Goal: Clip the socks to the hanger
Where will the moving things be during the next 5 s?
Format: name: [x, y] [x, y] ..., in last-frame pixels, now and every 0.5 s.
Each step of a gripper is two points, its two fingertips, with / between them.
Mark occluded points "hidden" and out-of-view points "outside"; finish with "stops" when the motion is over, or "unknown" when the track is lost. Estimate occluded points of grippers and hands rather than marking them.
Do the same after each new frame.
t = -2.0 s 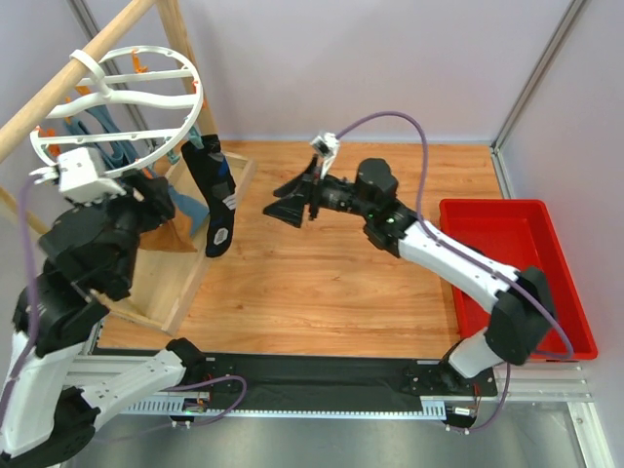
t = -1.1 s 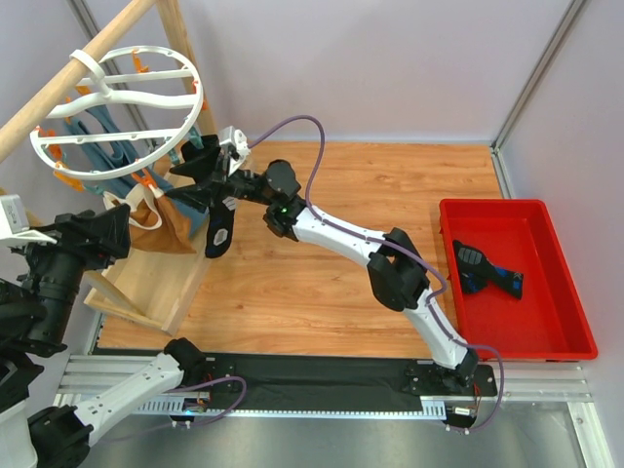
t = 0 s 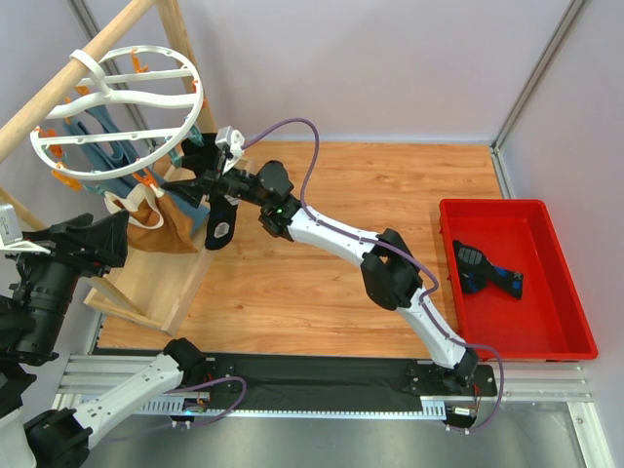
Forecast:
white round clip hanger: [118, 111] [118, 111] [118, 111] [120, 112] [122, 114] [122, 110] [125, 108] [128, 108] [129, 107] stops
robot's left gripper: [91, 214]/[126, 210] [92, 214]/[127, 210] [95, 214]/[129, 211] [107, 210]/[140, 205] [151, 199]/[177, 188] [155, 177]/[167, 151] [162, 167]/[174, 141] [171, 179]/[186, 155] [169, 181]/[181, 159] [170, 179]/[179, 163] [172, 177]/[179, 165]
robot's right gripper: [162, 183]/[171, 162] [162, 179]/[168, 160] [162, 178]/[166, 163] [165, 172]/[166, 168] [174, 169]/[175, 165] [179, 178]/[181, 173] [187, 174]/[189, 169] [186, 176]/[188, 171] stops

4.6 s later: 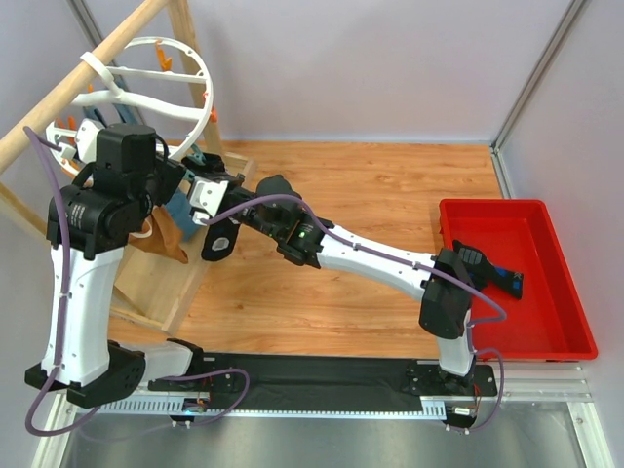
black sock with blue patches: [484, 272] [484, 272] [484, 272] [484, 272] [484, 272] [484, 272] [484, 272] [484, 272] [483, 271] [476, 258] [384, 211]
robot's right gripper: [189, 178]/[191, 173] [190, 179]/[191, 174] [182, 180]/[188, 164] [181, 179]/[190, 155] [187, 194]/[194, 171] [242, 180]/[255, 162] [461, 193]/[472, 205] [505, 261]/[506, 286] [497, 267]/[494, 288] [492, 255]/[492, 255] [382, 189]/[382, 189]

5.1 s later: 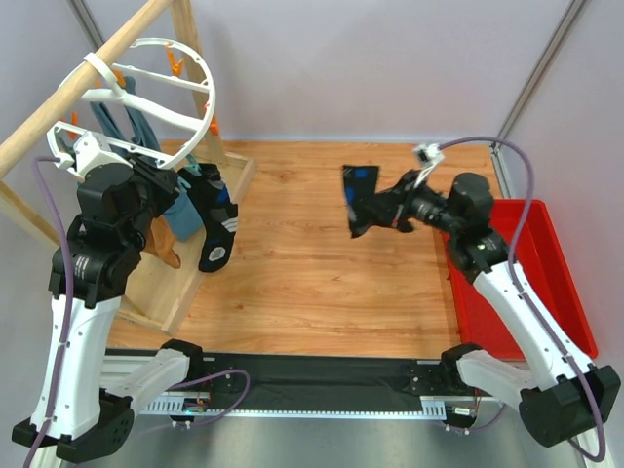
black sock with blue patches: [367, 203] [289, 260] [270, 248] [249, 238] [241, 230] [243, 228] [240, 230] [237, 232] [236, 231] [222, 235] [207, 235]
robot's left gripper: [166, 179]/[173, 172] [169, 178]/[176, 172] [172, 178]/[179, 171] [172, 180]/[178, 172] [173, 179]/[179, 172] [173, 179]/[179, 172] [174, 179]/[180, 172] [174, 179]/[179, 171] [167, 198]/[182, 176] [148, 211]/[168, 186] [126, 235]/[147, 228]
robot's right gripper: [360, 201]/[360, 201] [283, 240]/[283, 240] [253, 227]/[253, 227] [233, 210]/[233, 210] [226, 213]/[226, 213] [226, 214]/[226, 214] [221, 213]/[221, 213] [211, 210]/[211, 210] [209, 211]/[209, 211] [202, 215]/[203, 212] [180, 217]/[193, 199]

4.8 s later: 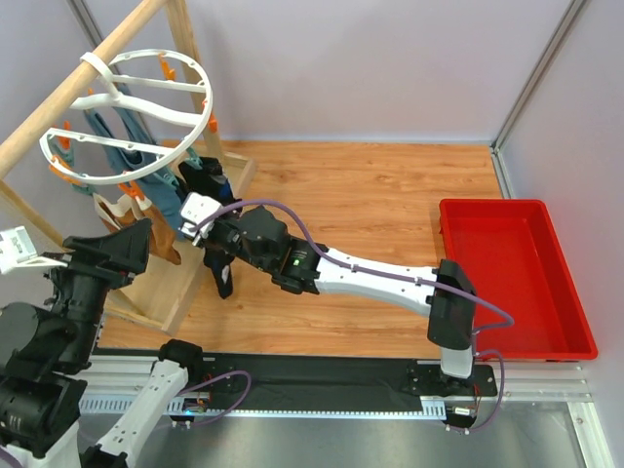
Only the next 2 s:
black sock with blue patches: [210, 239] [203, 226] [197, 209] stops
robot's left gripper: [126, 229]/[146, 217] [139, 249]/[162, 252] [225, 251]/[244, 260] [259, 265]/[266, 277] [264, 267]/[268, 286]
robot's right gripper: [184, 217]/[191, 206] [200, 224]/[229, 193] [337, 228]/[372, 218] [373, 276]/[395, 272] [383, 270]/[404, 274]

